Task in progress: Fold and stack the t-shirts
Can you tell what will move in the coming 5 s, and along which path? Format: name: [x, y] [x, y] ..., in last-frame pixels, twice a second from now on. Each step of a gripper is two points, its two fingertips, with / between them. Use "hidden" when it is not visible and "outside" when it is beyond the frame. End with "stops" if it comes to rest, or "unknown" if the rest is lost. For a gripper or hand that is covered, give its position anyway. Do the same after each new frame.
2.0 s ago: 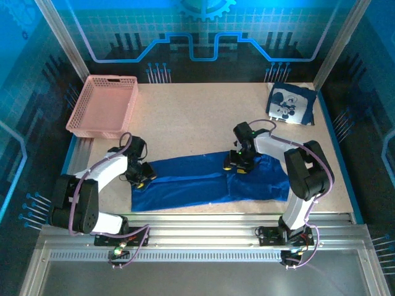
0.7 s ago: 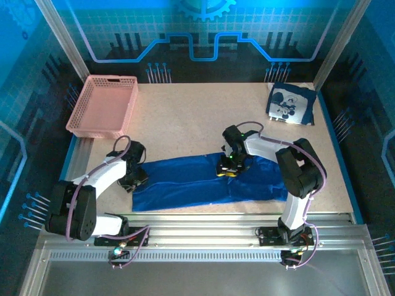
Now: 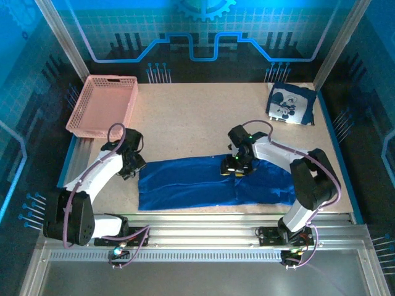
blue t-shirt with graphic print: [218, 181] [218, 181] [215, 168] [211, 156] [208, 148] [206, 147] [201, 145] [199, 144] [204, 144] stops
robot's left gripper: [130, 173]/[140, 167] [169, 165]/[180, 161] [165, 170]/[174, 167] [158, 164]/[166, 160] [152, 140]/[164, 133] [157, 139]/[163, 137] [158, 163]/[161, 162] [179, 180]/[181, 179] [191, 183]/[198, 180] [176, 197]/[186, 192] [180, 203]/[189, 199]
robot's right gripper: [224, 173]/[236, 174] [250, 172]/[264, 177] [252, 180]/[264, 186] [247, 161]/[259, 166] [237, 122]/[250, 127] [250, 135]/[258, 139] [240, 131]/[246, 134] [219, 105]/[225, 110] [216, 100]/[224, 106] [231, 146]/[241, 153] [227, 197]/[237, 202]

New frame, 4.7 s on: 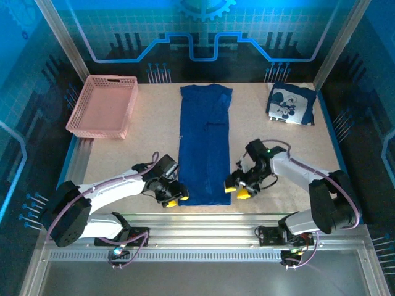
blue t-shirt with graphic print: [205, 144] [205, 144] [205, 144] [205, 141] [205, 135] [205, 130] [205, 124] [205, 121] stops
robot's left gripper: [176, 203]/[185, 198] [181, 203]/[189, 199] [174, 206]/[184, 201] [176, 206]/[182, 203] [192, 191]/[192, 191] [188, 172]/[188, 172] [181, 136]/[182, 135] [184, 123]/[185, 123] [181, 120]/[188, 115] [169, 108]/[178, 100] [172, 158]/[180, 149]
robot's right gripper: [226, 190]/[237, 195] [225, 198]/[235, 203] [224, 199]/[232, 202] [224, 199]/[227, 200] [226, 200]/[226, 200] [222, 170]/[222, 170] [224, 138]/[224, 138] [224, 125]/[224, 125] [220, 118]/[225, 122] [227, 105]/[235, 112] [223, 150]/[231, 158]

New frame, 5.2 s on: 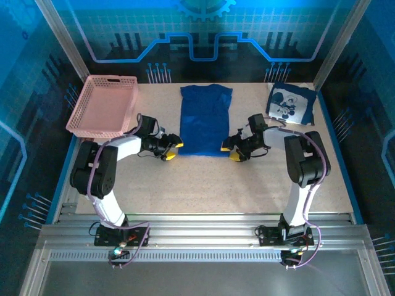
blue t-shirt with graphic print: [205, 120] [205, 120] [206, 141] [207, 149] [209, 141] [208, 136] [208, 134] [208, 134] [208, 133] [208, 132] [216, 126]
robot's left gripper: [175, 154]/[182, 145] [186, 149]/[187, 147] [180, 171]/[180, 171] [181, 171]/[181, 171] [182, 136]/[182, 136] [183, 124]/[183, 124] [178, 98]/[184, 86] [180, 110]/[184, 104] [188, 115]/[192, 111] [184, 110]/[191, 100] [165, 120]/[174, 110]
robot's right gripper: [221, 149]/[229, 157] [223, 152]/[224, 153] [228, 174]/[228, 174] [232, 177]/[233, 177] [232, 133]/[233, 133] [229, 125]/[230, 126] [245, 92]/[251, 99] [233, 126]/[246, 131] [223, 129]/[236, 132] [221, 130]/[234, 132] [228, 122]/[229, 122]

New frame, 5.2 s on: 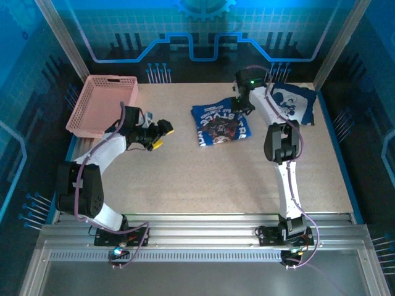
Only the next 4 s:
blue t-shirt with graphic print: [220, 121] [244, 108] [267, 94] [286, 90] [290, 98] stops
robot's left gripper: [162, 141]/[173, 130] [161, 147]/[175, 136] [160, 142]/[174, 132] [159, 143]/[174, 133] [155, 147]/[171, 138] [151, 145]/[168, 136] [134, 143]/[152, 135] [113, 152]/[133, 144] [120, 146]/[140, 142]
robot's right gripper: [237, 112]/[238, 112] [258, 83]/[259, 83] [276, 77]/[277, 77] [299, 78]/[300, 78] [301, 93]/[302, 93] [309, 94]/[325, 99] [308, 108]/[327, 120] [257, 155]/[279, 155] [261, 143]/[282, 143]

